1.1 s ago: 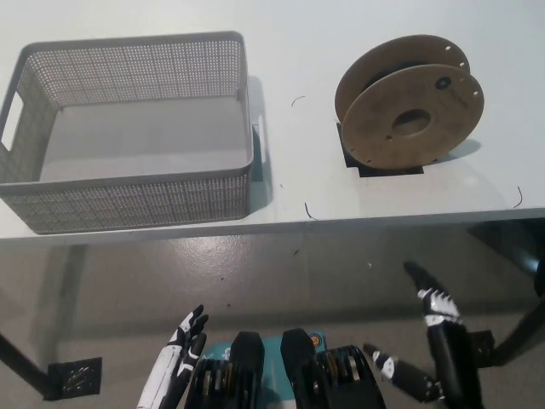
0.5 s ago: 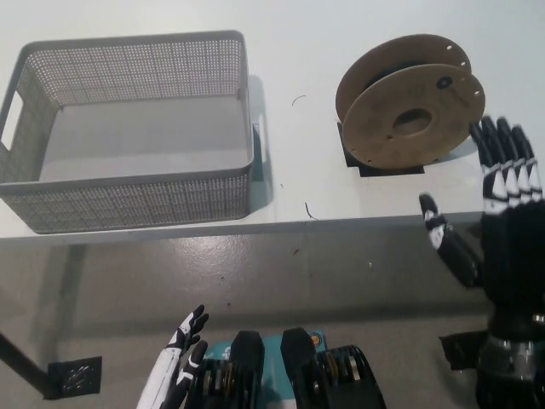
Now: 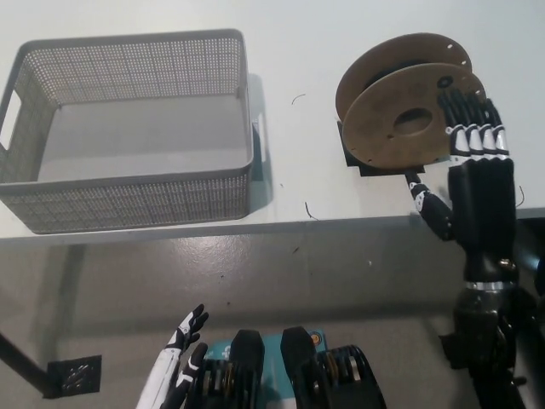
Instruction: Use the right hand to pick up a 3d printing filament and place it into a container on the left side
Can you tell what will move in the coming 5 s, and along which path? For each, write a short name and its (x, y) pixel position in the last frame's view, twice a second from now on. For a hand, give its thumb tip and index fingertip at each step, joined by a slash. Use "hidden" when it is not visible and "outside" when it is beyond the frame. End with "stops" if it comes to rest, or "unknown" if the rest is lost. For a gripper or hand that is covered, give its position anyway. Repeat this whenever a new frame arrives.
brown cardboard filament spool: (409, 101) (409, 101) (409, 101) (409, 101) (409, 101) (406, 100) (402, 100) (401, 103) (387, 109) (372, 114) (371, 111)
left robot hand: (204, 344)/(203, 305) (204, 347)/(202, 307) (201, 359)/(199, 322) (203, 362)/(198, 334) (203, 364)/(198, 337) (203, 364)/(198, 337) (203, 363)/(198, 336) (202, 355)/(200, 322) (201, 348)/(202, 309) stops
right robot hand: (409, 170)/(442, 96) (412, 169)/(436, 89) (443, 118)/(481, 27) (447, 101)/(477, 10) (445, 62)/(453, 0) (416, 86)/(404, 11) (417, 98)/(405, 29) (412, 90)/(401, 37) (370, 98)/(375, 50) (324, 121)/(334, 70) (307, 142)/(306, 85)

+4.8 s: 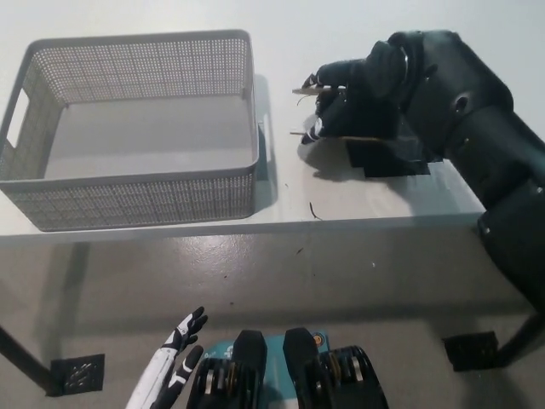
brown cardboard filament spool: (367, 112) (377, 110) (405, 102) (388, 20) hidden (129, 30) (182, 55) (185, 114) (170, 130) (167, 131) (166, 131)
left robot hand: (200, 347)/(203, 308) (200, 348)/(203, 308) (199, 348)/(202, 310) (197, 351)/(201, 312) (201, 360)/(208, 321) (211, 359)/(218, 319) (222, 351)/(229, 312) (237, 337)/(247, 301) (244, 330)/(256, 298) (244, 333)/(255, 303) (244, 340)/(253, 310)
right robot hand: (303, 141)/(302, 87) (312, 142)/(312, 81) (346, 144)/(347, 77) (328, 56)/(331, 15) outside (90, 95)/(49, 0) (131, 103)/(100, 17) (161, 115)/(145, 33) outside (317, 3)/(341, 0) (340, 188)/(372, 99)

